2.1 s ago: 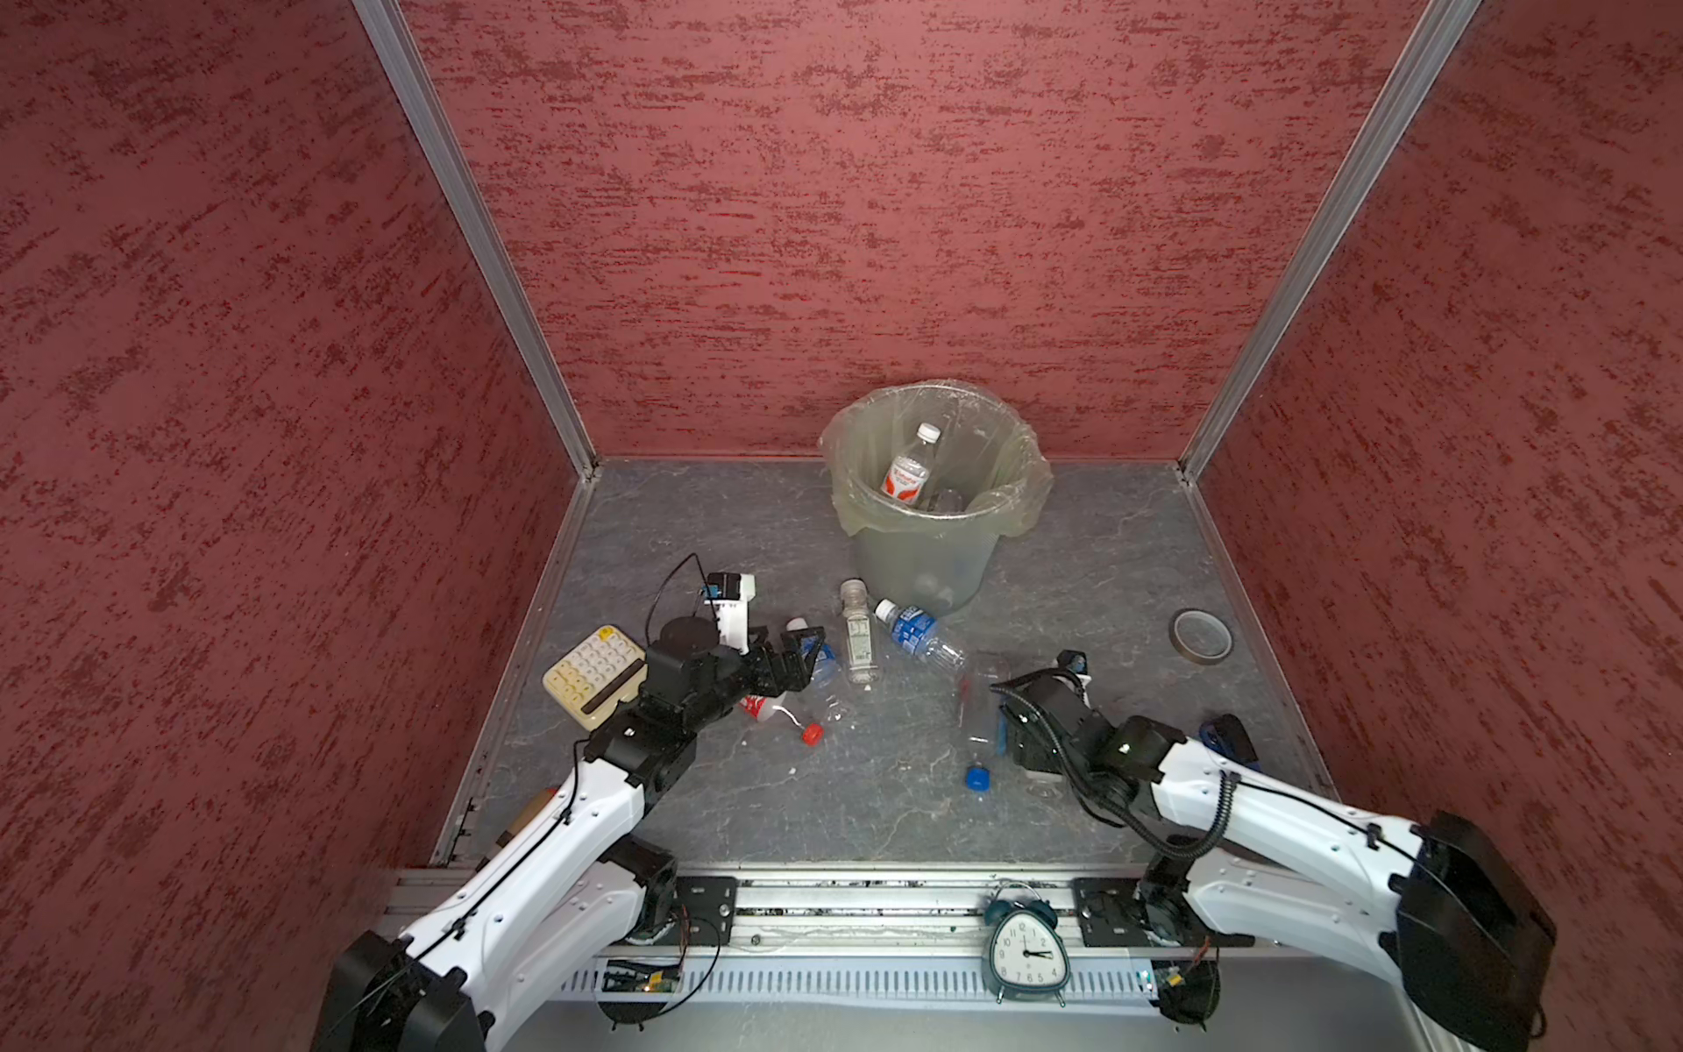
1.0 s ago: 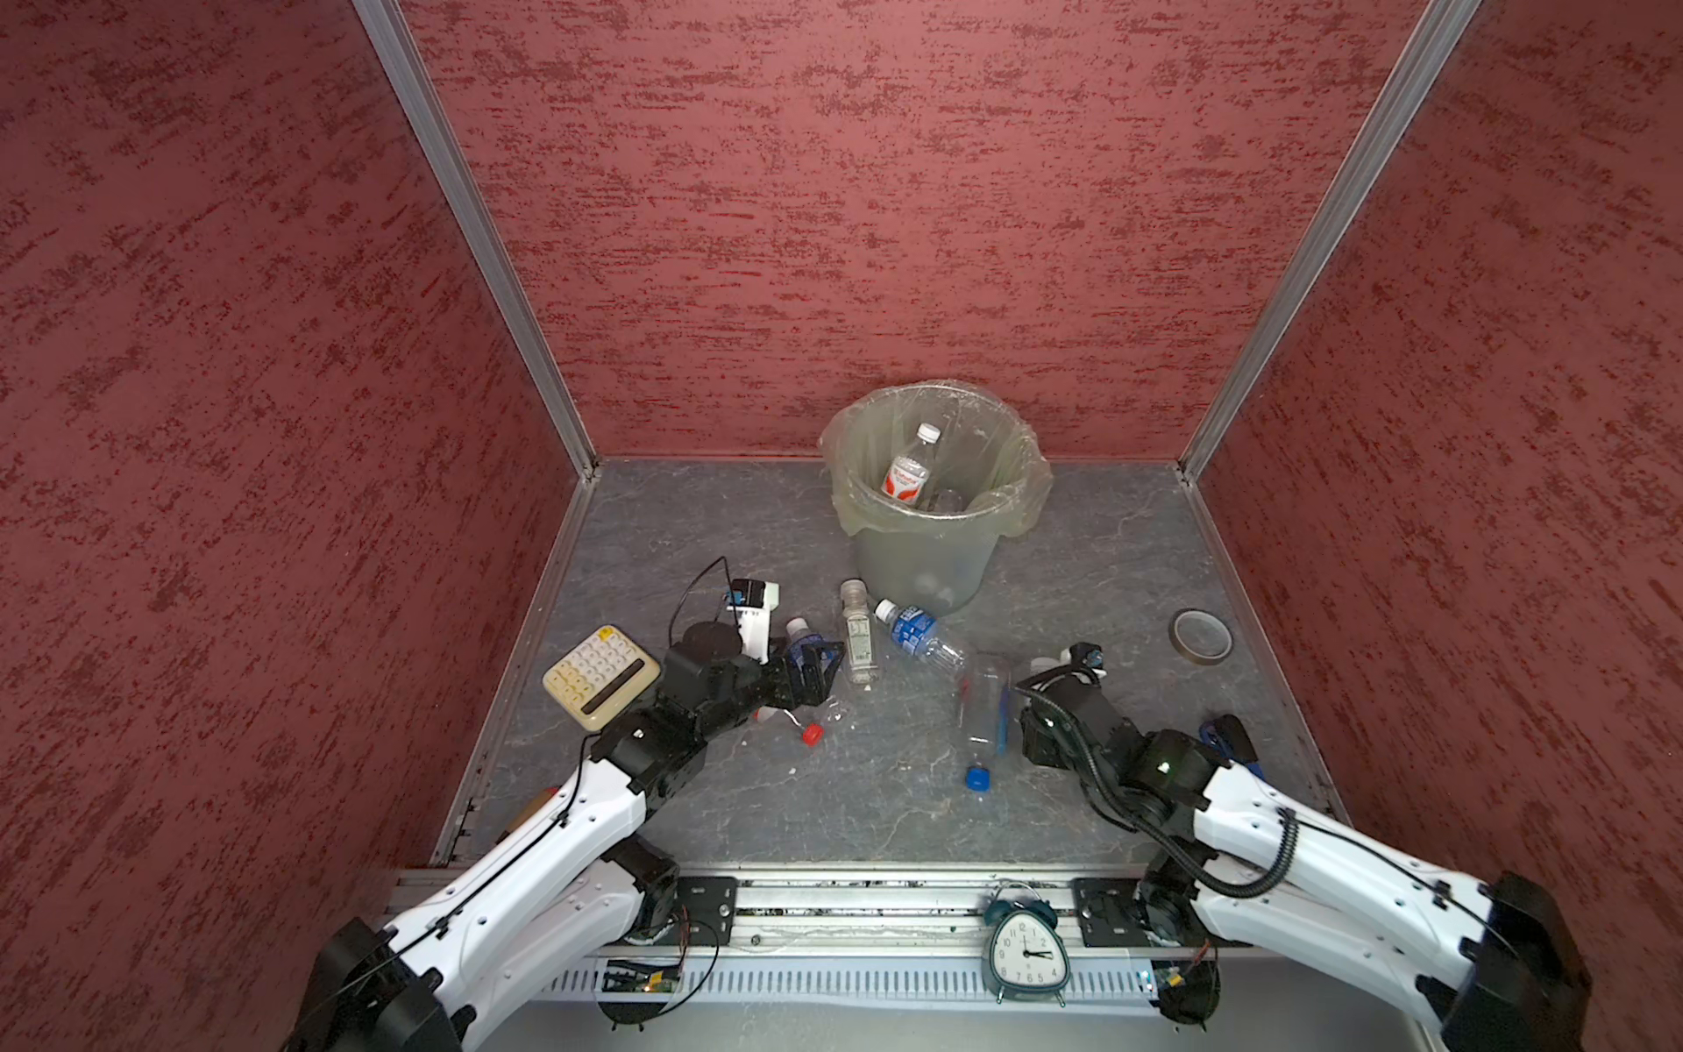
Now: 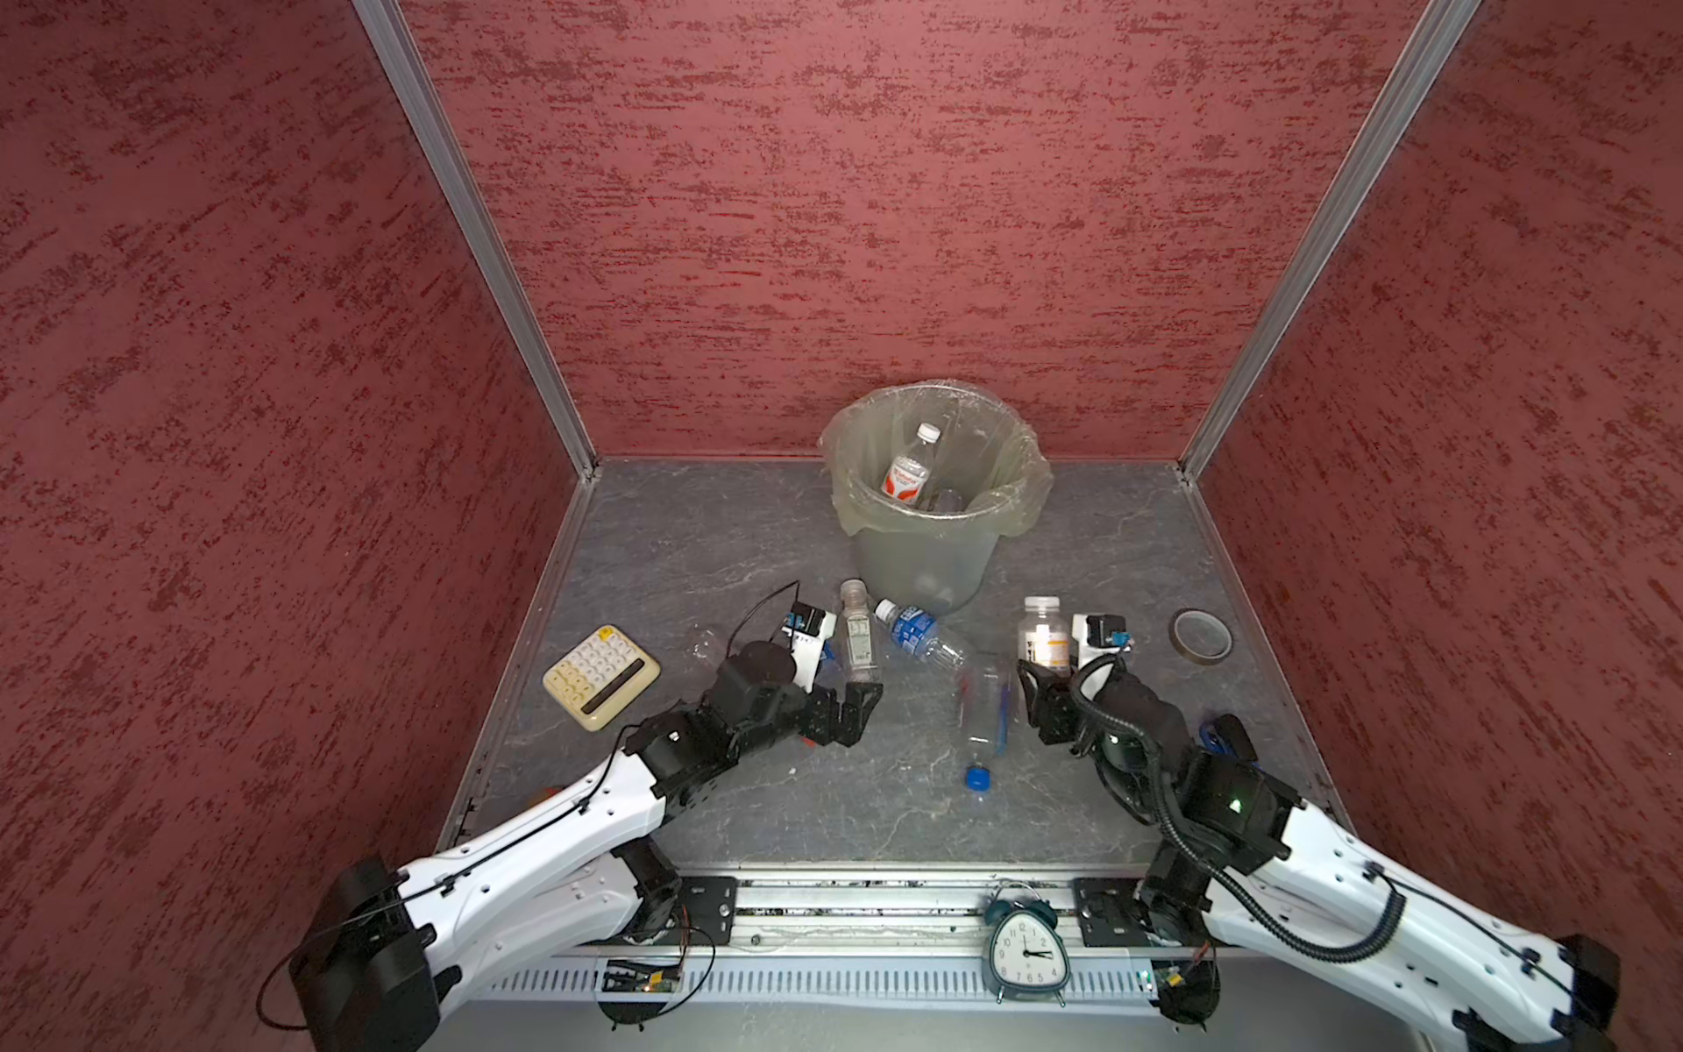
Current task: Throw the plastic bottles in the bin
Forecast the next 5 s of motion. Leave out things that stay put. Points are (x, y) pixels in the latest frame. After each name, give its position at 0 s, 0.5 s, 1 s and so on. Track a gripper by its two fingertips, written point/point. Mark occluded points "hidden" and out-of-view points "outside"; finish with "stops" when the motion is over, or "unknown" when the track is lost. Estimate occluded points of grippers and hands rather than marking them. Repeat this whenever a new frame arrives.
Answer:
white-capped bottle with pale orange label: (1044, 647) (985, 564) (927, 482) (910, 467) stops
robot's left gripper: (823, 666)/(880, 690) (819, 669)/(877, 693) (795, 690)/(853, 711) (773, 697)/(834, 708) (754, 693)/(816, 690) (730, 705)/(786, 682) (709, 696)/(762, 660) (710, 699)/(759, 659) (722, 702)/(770, 664) (730, 703)/(768, 671) (736, 693)/(762, 672)
robot's right gripper: (1019, 665)/(1057, 660) (994, 584)/(1035, 579) (932, 367)/(1006, 371) (969, 388)/(1046, 391) (990, 480)/(1062, 482) (1003, 548)/(1072, 551) (1017, 611)/(1083, 617) (1028, 642)/(1093, 648) stops

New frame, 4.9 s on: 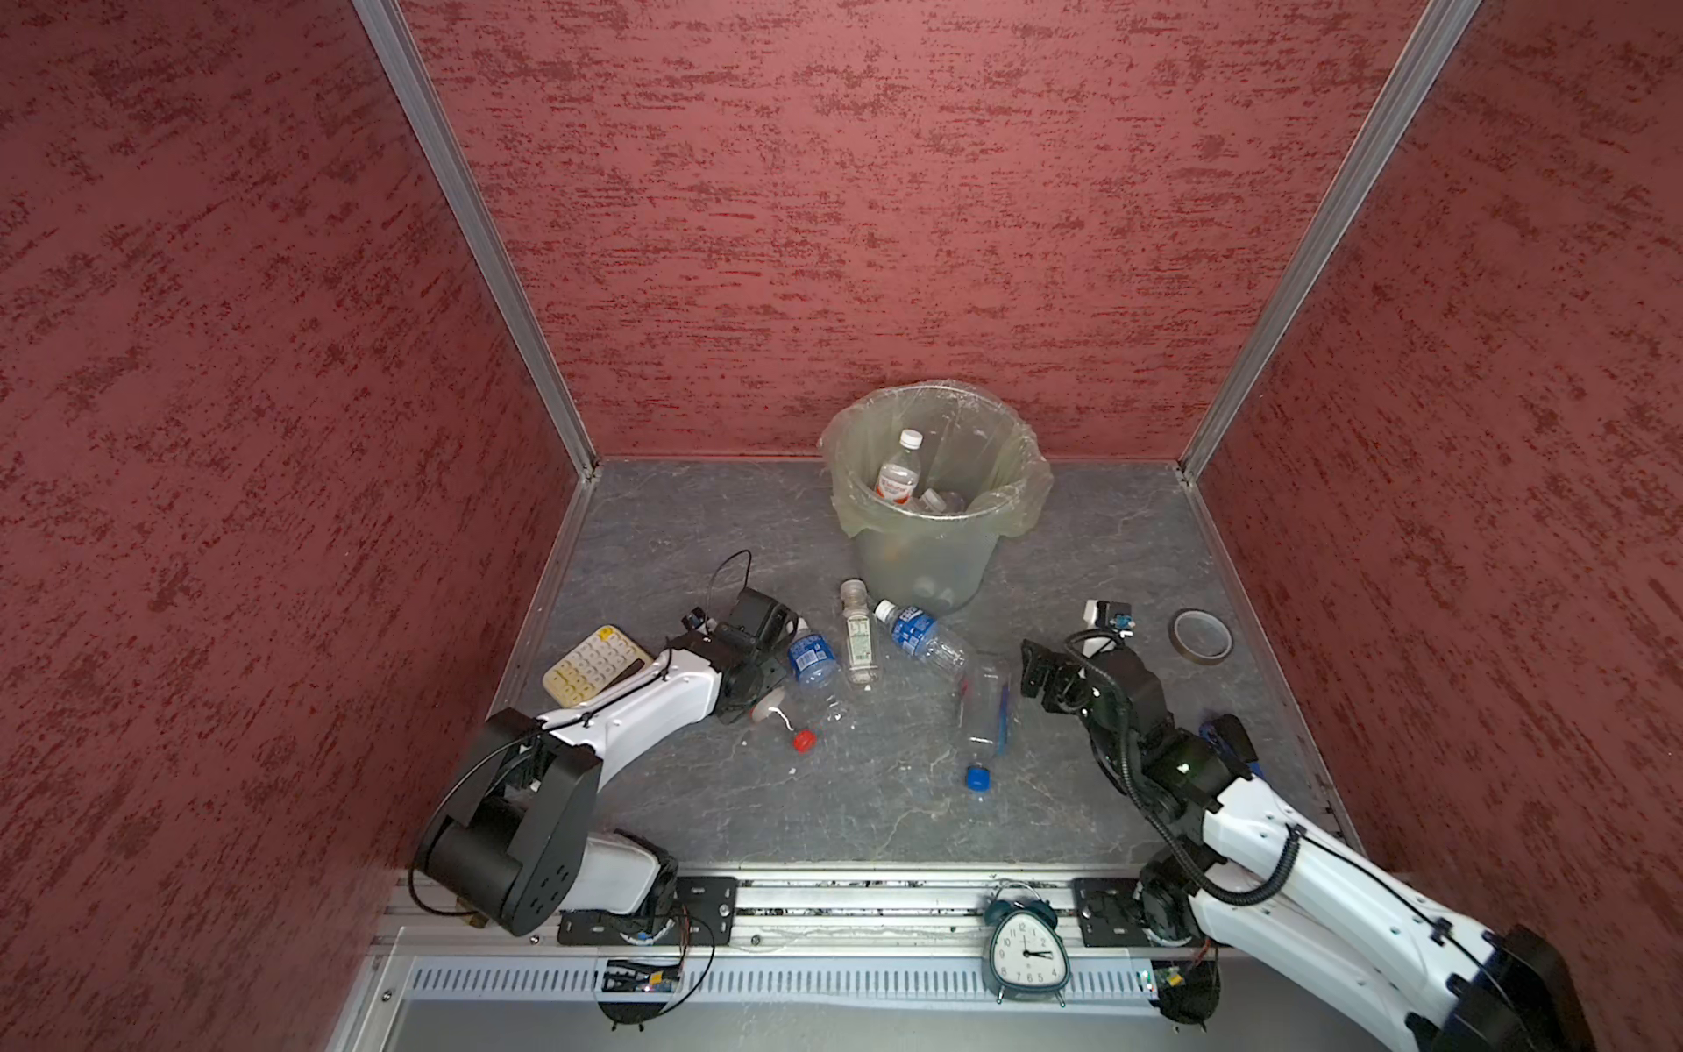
clear bottle with red cap: (752, 689) (759, 684) (766, 679) (770, 672) (791, 624) (838, 580) (890, 538) (941, 497) stops
robot's left gripper: (738, 694)/(764, 673) (735, 685)/(763, 670) (754, 681)/(783, 674) (762, 677)/(791, 678) (773, 641)/(802, 645) (877, 327)/(936, 333) (858, 372)/(917, 376) (825, 462)/(882, 471) (802, 557)/(856, 564) (787, 614)/(841, 619) (782, 642)/(835, 646)
robot's right gripper: (1025, 643)/(1089, 649) (1024, 644)/(1088, 650) (1024, 644)/(1088, 650) (1024, 645)/(1088, 651) (1025, 644)/(1089, 650) (1022, 647)/(1086, 653) (1023, 644)/(1087, 650) (1007, 647)/(1070, 653) (973, 674)/(1035, 674) (959, 684)/(1022, 682) (956, 687)/(1014, 686)

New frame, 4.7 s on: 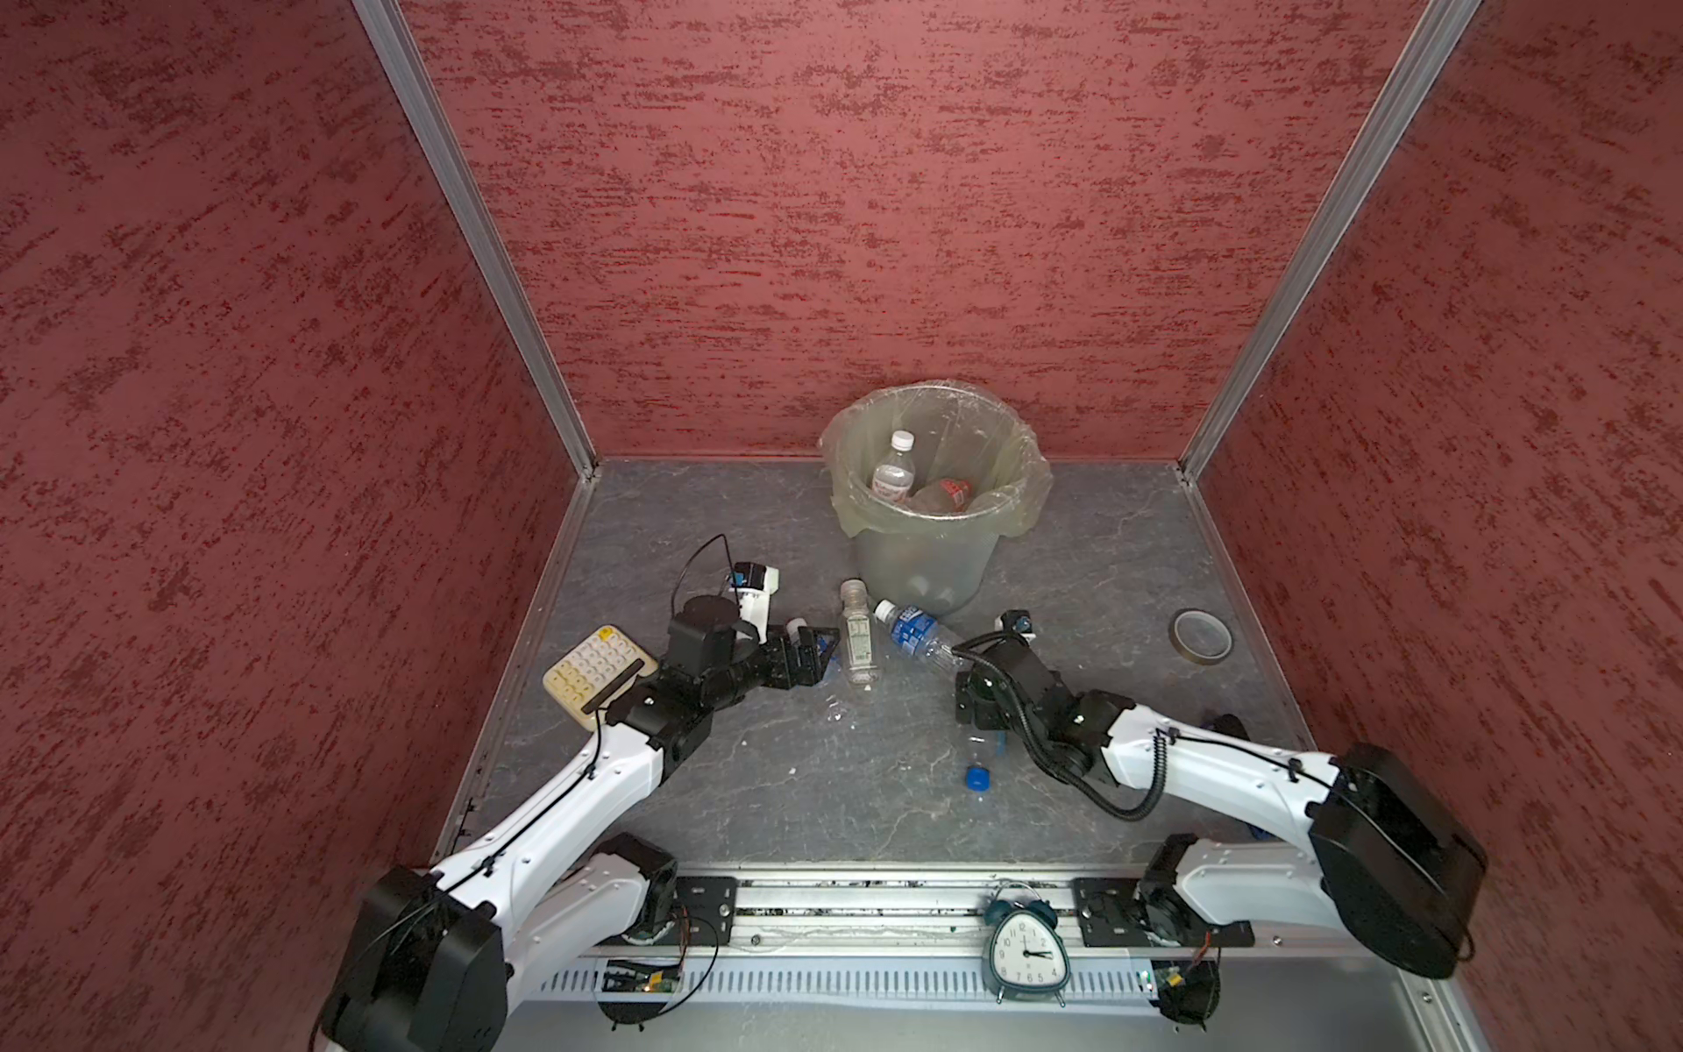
clear bottle with blue cap: (981, 723) (981, 723) (982, 723) (987, 723) (997, 725) (1010, 716) (1022, 694) (1020, 611) (975, 421) (962, 499) (960, 508)
robot's left gripper: (784, 629)/(837, 634) (781, 647)/(833, 650) (780, 651)/(831, 652) (780, 651)/(831, 652) (788, 666)/(838, 670) (812, 679)/(863, 692) (816, 684)/(867, 700) (809, 688)/(861, 704) (800, 690)/(852, 706) (786, 697)/(840, 706) (781, 697)/(837, 702)
robot's right gripper: (956, 684)/(1019, 682) (957, 691)/(1011, 690) (955, 697)/(1008, 696) (961, 701)/(1006, 700) (974, 698)/(1008, 698) (988, 700)/(1021, 699) (1006, 674)/(1038, 673) (1014, 612)/(1049, 610) (932, 331)/(1008, 339) (970, 351)/(1049, 357) (987, 441)/(1062, 442)

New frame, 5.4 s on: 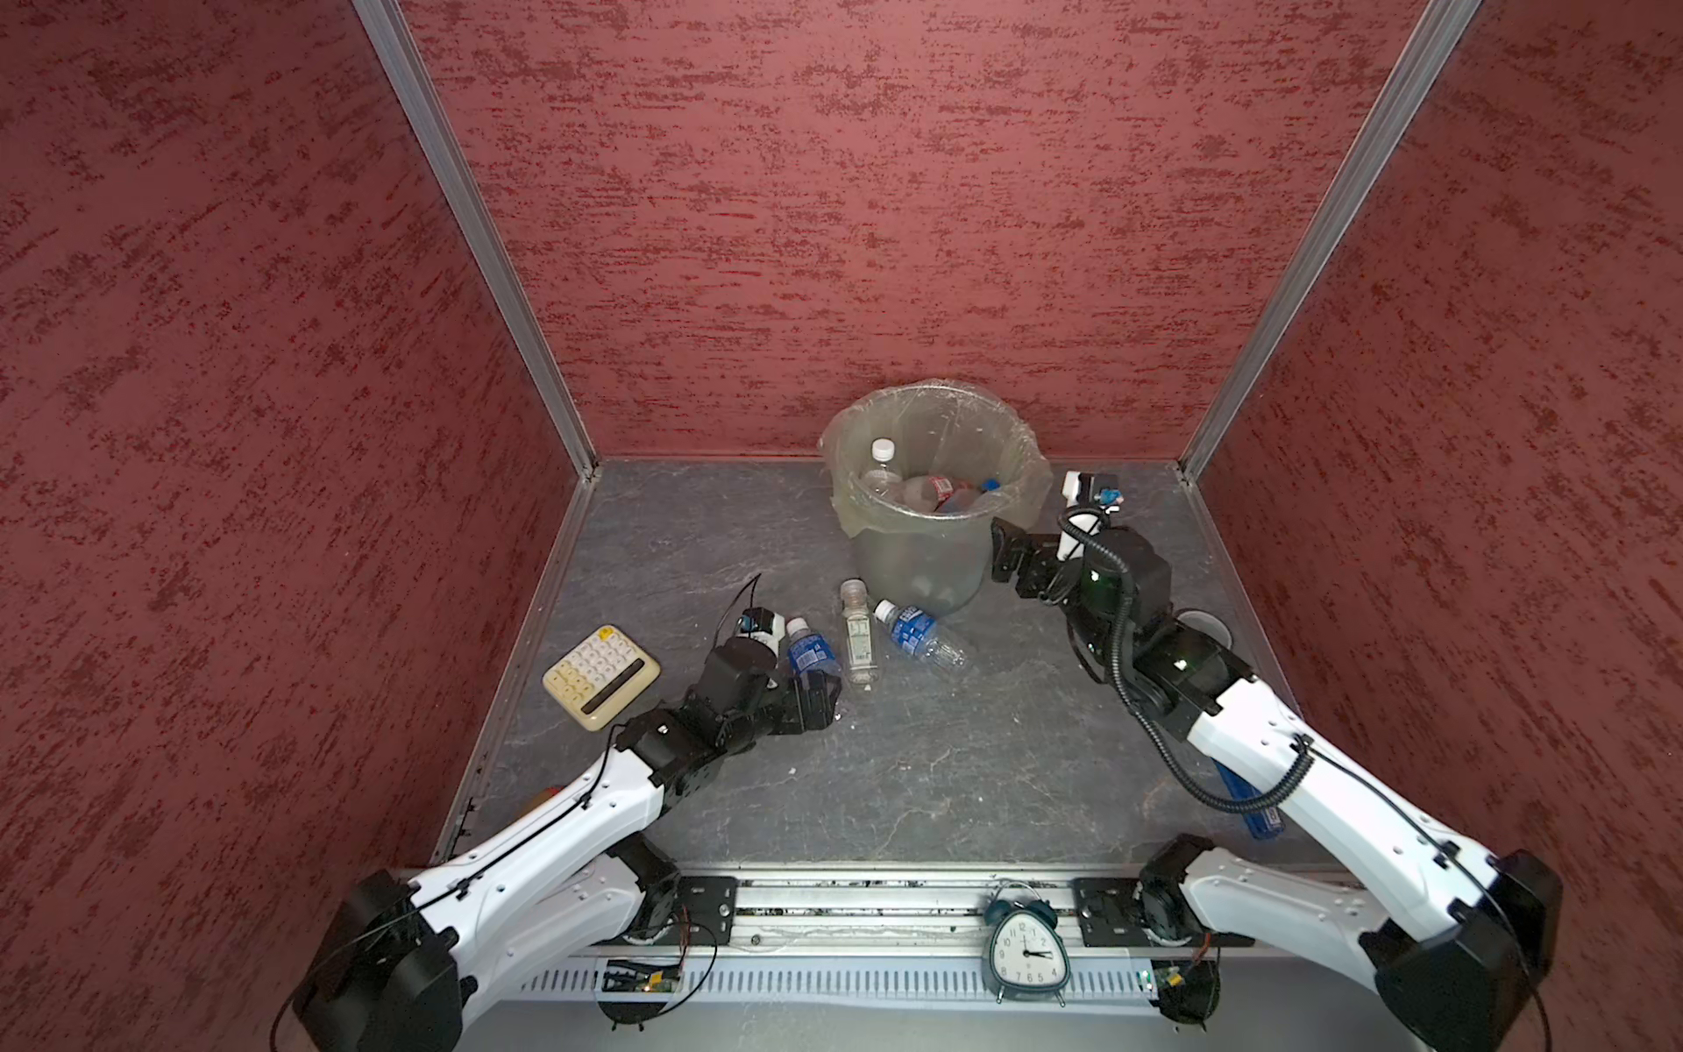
blue-label bottle with white cap: (818, 665) hidden hidden hidden hidden hidden hidden (797, 647) (792, 649) (776, 650) (802, 560)
robot's left gripper: (781, 687)/(839, 684) (781, 673)/(837, 660) (786, 681)/(838, 663) (789, 682)/(839, 664) (788, 688)/(834, 670) (787, 690)/(830, 674) (791, 687)/(827, 676) (783, 678)/(819, 670) (784, 675)/(818, 674) (773, 669)/(808, 675) (798, 575)/(836, 583)
robot's right gripper: (997, 520)/(1067, 521) (1008, 607)/(1073, 609) (1021, 645)/(1084, 649) stops

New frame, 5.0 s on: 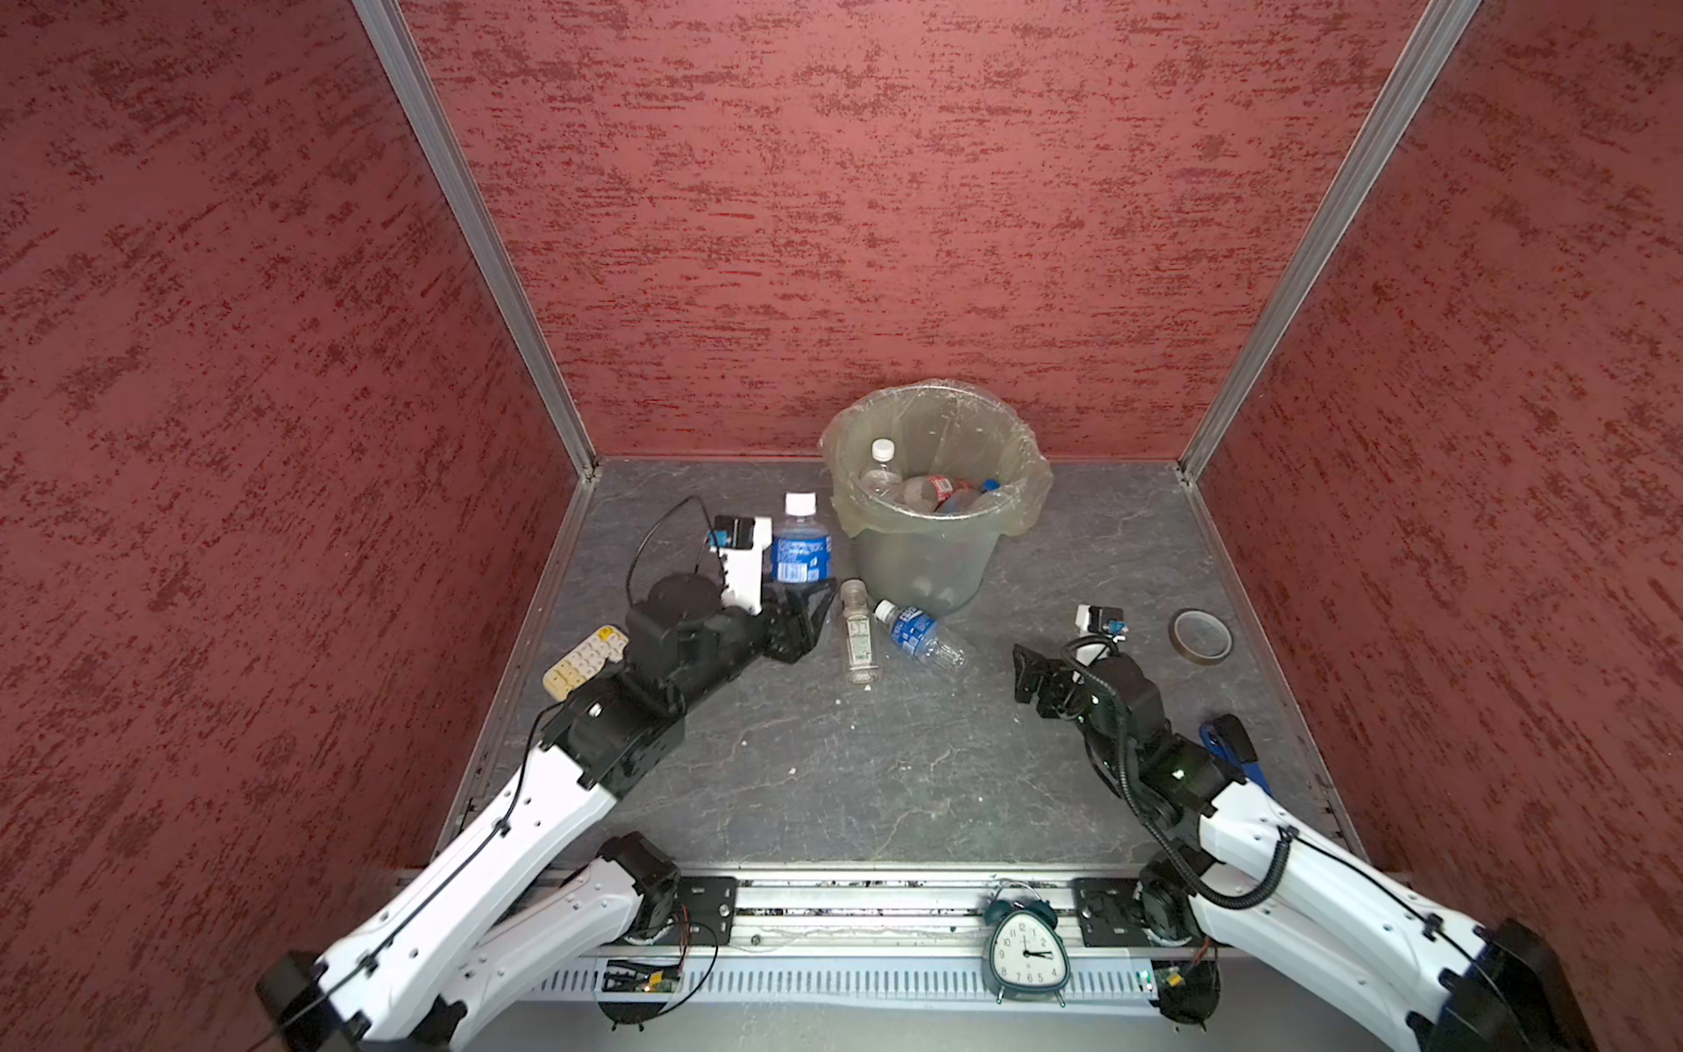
blue-label bottle with white cap: (802, 560) (944, 429) (970, 447) stops
robot's left gripper: (798, 575)/(836, 583) (876, 389)/(938, 390) (831, 423)/(895, 429) (782, 533)/(840, 532) (773, 616)/(826, 615) (778, 656)/(827, 661) stops
robot's right gripper: (1016, 648)/(1078, 651) (1014, 651)/(1076, 654) (1005, 654)/(1066, 654) (968, 635)/(1028, 626) (934, 629)/(992, 612) (919, 628)/(976, 608) (914, 636)/(970, 614) (908, 641)/(961, 616) (907, 648)/(957, 623) (910, 652)/(948, 631) (919, 661)/(955, 643)

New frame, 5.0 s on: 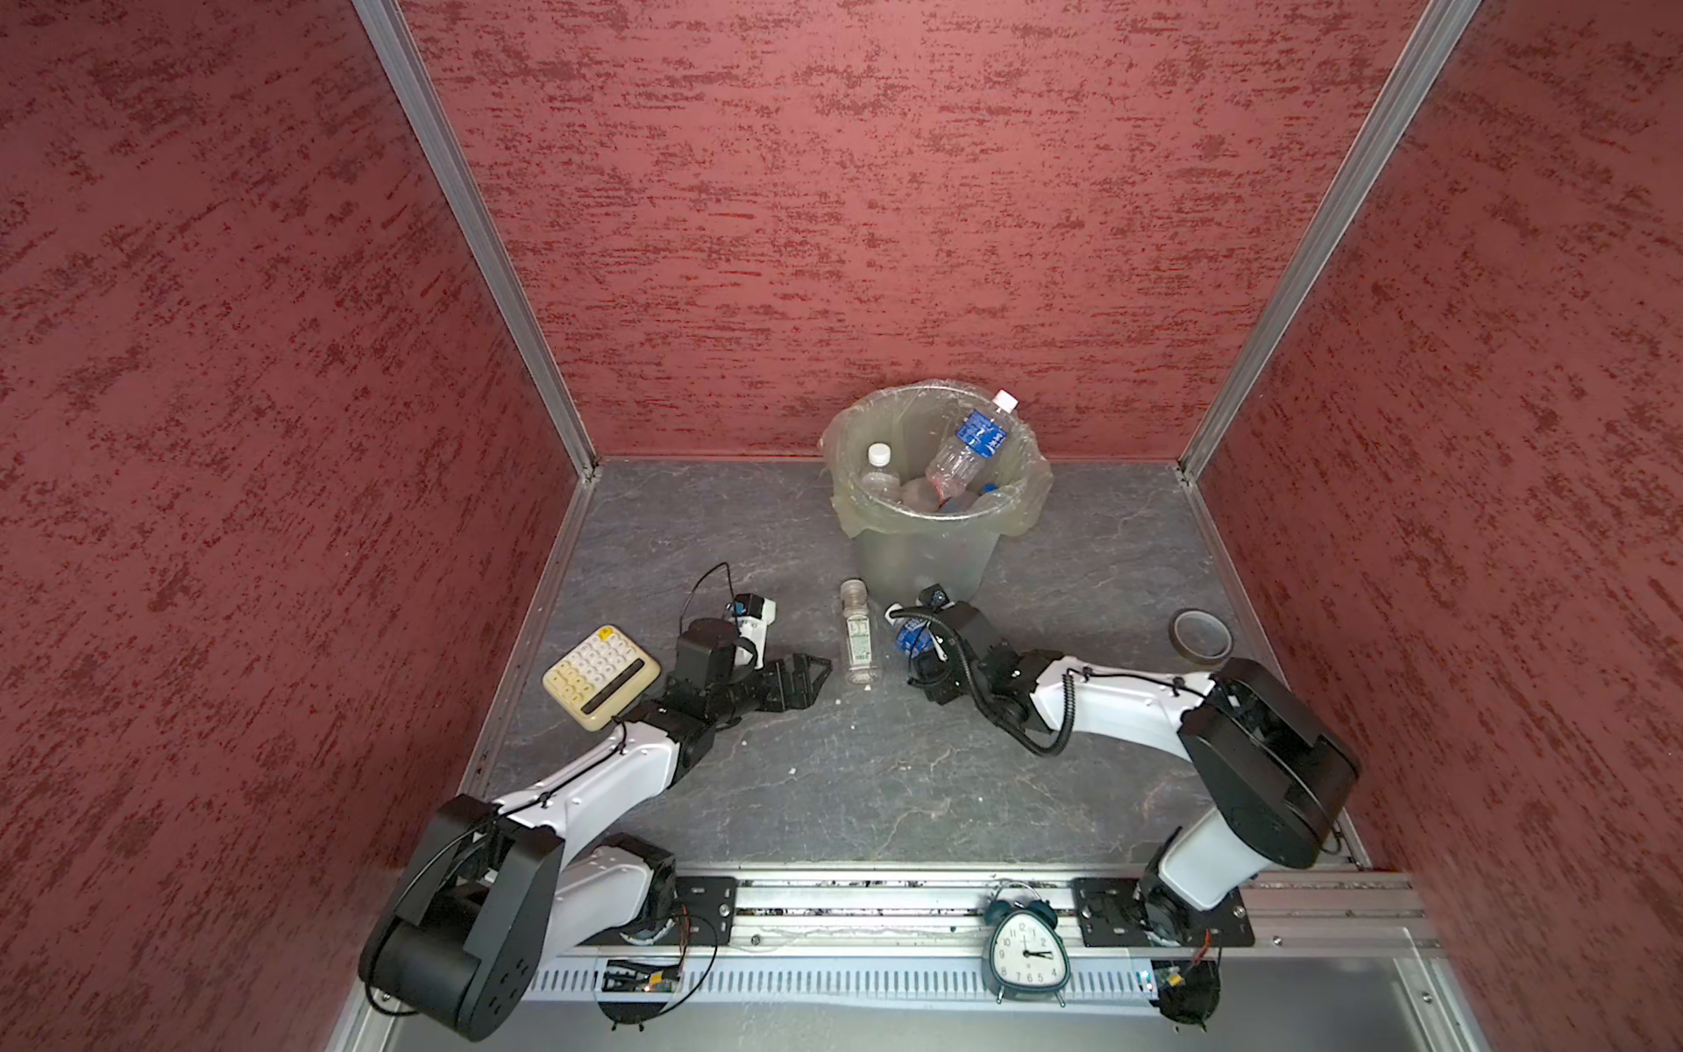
blue-label bottle with white cap: (923, 647) (928, 649) (933, 652) (937, 653) (941, 654) (953, 657) (989, 651) (1030, 645) (1054, 601) (966, 446) (925, 433)
robot's right gripper: (919, 661)/(955, 643) (940, 679)/(984, 665) (927, 667)/(975, 649) (930, 667)/(974, 647) (939, 672)/(976, 655) (947, 668)/(981, 654) (974, 668)/(1010, 659) (1002, 658)/(1039, 647) (1023, 623)/(1062, 611) (933, 387)/(1004, 381) (971, 373)/(1050, 368)

